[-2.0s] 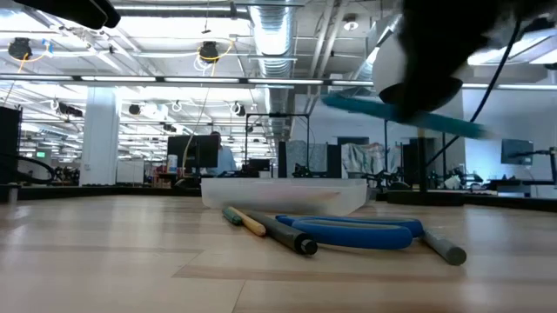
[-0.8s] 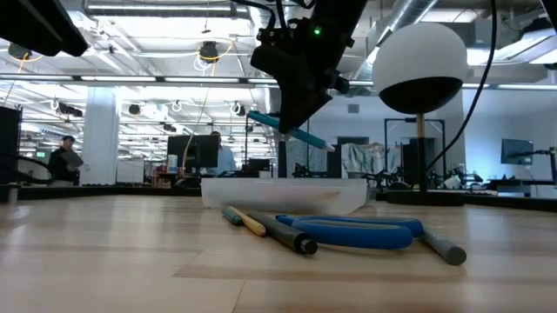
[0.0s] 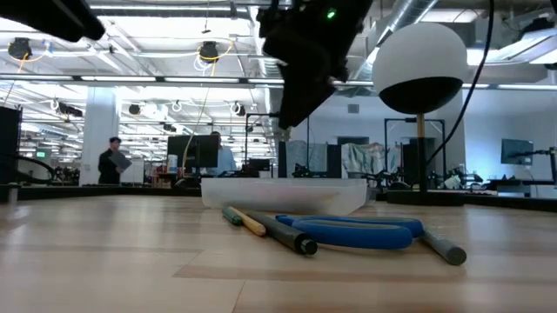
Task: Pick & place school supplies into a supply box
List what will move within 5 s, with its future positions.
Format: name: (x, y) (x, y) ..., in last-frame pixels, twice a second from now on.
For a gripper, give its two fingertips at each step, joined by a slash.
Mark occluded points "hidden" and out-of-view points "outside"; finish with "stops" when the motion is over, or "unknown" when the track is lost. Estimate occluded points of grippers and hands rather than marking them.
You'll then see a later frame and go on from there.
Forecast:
green crayon: (231, 216) (231, 216) (231, 216) (232, 216) (233, 217) (224, 217) (188, 218) (173, 218) stops
robot's left gripper: (105, 36)/(87, 38) (167, 109)/(156, 125) (231, 183)/(217, 195) (242, 198)/(230, 206) (234, 225)/(220, 234) (203, 234)/(188, 242) (155, 237)/(136, 245) (146, 235)/(127, 243) (143, 239)/(138, 241) (149, 238)/(141, 242) (150, 238)/(143, 242)
robot's right gripper: (282, 126)/(291, 124) (406, 96)/(404, 87) outside outside outside outside outside outside outside outside outside

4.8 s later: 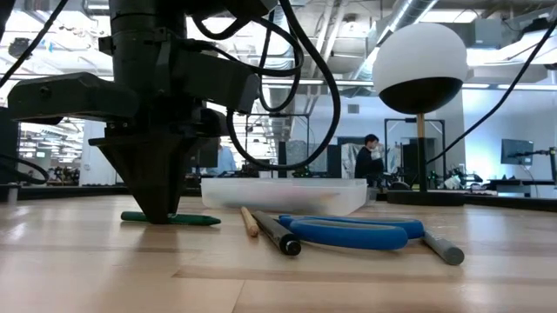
green crayon: (170, 218) (170, 218) (139, 223) (102, 230) (73, 236) (61, 237) (71, 232) (75, 228) (69, 228) (51, 231) (52, 231)
robot's left gripper: (150, 238)/(142, 242) (149, 237)/(141, 240) (148, 208)/(140, 211) (117, 210)/(106, 213) (49, 218)/(26, 221) (57, 214)/(34, 220) (107, 206)/(63, 223) (97, 249)/(55, 269) (86, 254)/(60, 266) (88, 258)/(76, 264) (97, 256)/(78, 265)

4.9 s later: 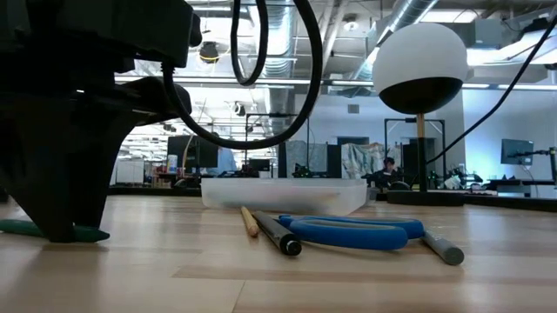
green crayon: (52, 230) (50, 231) (53, 231) (55, 230) (83, 228) (222, 219) (222, 219) (207, 218) (193, 218) stops
robot's left gripper: (97, 256)/(78, 265) (93, 259)/(84, 263) (95, 258)/(82, 264) (99, 256)/(87, 262) (133, 227)/(121, 232) (230, 164)/(225, 169) (222, 197)/(211, 203) (230, 202)/(213, 209) (209, 234)/(192, 242) (195, 241)/(193, 242) (208, 240)/(197, 245)

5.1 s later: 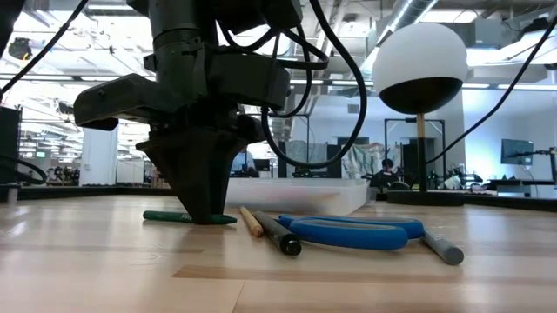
green crayon: (190, 217) (190, 217) (190, 217) (190, 217) (195, 216) (202, 213) (209, 207) (230, 177) (293, 119) (299, 139) (304, 145)
gray crayon: (441, 246) (441, 246) (441, 246) (441, 246) (445, 246) (450, 246) (456, 246) (459, 247) (440, 246) stops
robot's left gripper: (209, 240)/(198, 245) (210, 240)/(198, 245) (210, 240)/(199, 245) (208, 241)/(203, 243) (208, 241)/(204, 243) (218, 226)/(213, 228) (230, 215)/(226, 216) (246, 180)/(242, 182) (313, 114)/(312, 117) (308, 138)/(308, 140) (305, 142)/(306, 145)

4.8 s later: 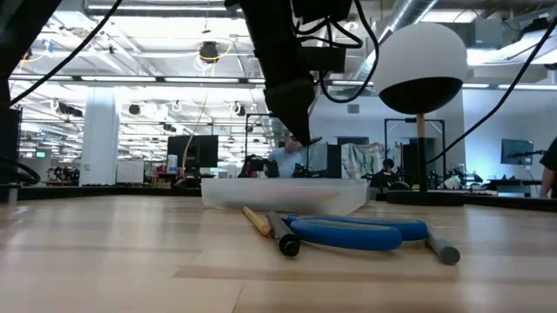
blue-handled scissors: (346, 231) (346, 231) (346, 231) (346, 231) (345, 231) (347, 231) (363, 232) (379, 233) (386, 233) (374, 228) (376, 226)
gray crayon: (440, 246) (440, 246) (440, 246) (440, 246) (438, 246) (441, 244) (463, 236) (486, 229) (491, 224) (477, 220) (467, 210)
robot's left gripper: (306, 142)/(306, 144) (283, 145)/(282, 149) (216, 143)/(206, 150) (141, 108)/(122, 123) (54, 16)/(11, 18) (22, 35)/outside (11, 37)/outside stops
robot's right gripper: outside outside outside/(519, 22) (522, 156)/(471, 143) (433, 229)/(402, 211) (449, 250)/(413, 232) (465, 255)/(431, 237) (455, 250)/(432, 236) (448, 242)/(427, 227) (441, 233)/(424, 221) (441, 228)/(432, 221)

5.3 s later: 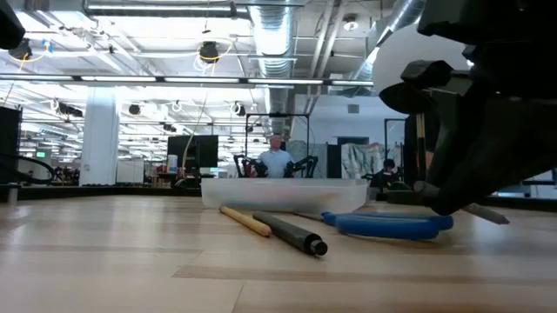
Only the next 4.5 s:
gray crayon: (460, 203) (436, 187) (348, 147) (296, 141) hidden hidden hidden hidden hidden hidden
robot's left gripper: (12, 35)/outside (12, 35)/outside (41, 54)/outside outside outside (30, 76)/outside (164, 124)/(150, 138) (214, 155)/(200, 171) (239, 197)/(225, 207) (247, 211)/(235, 217)
robot's right gripper: (434, 210)/(428, 205) (415, 194)/(414, 192) (313, 129)/(313, 128) (274, 142)/(275, 141) (273, 146)/(277, 146) (299, 60)/(299, 59) outside outside outside outside

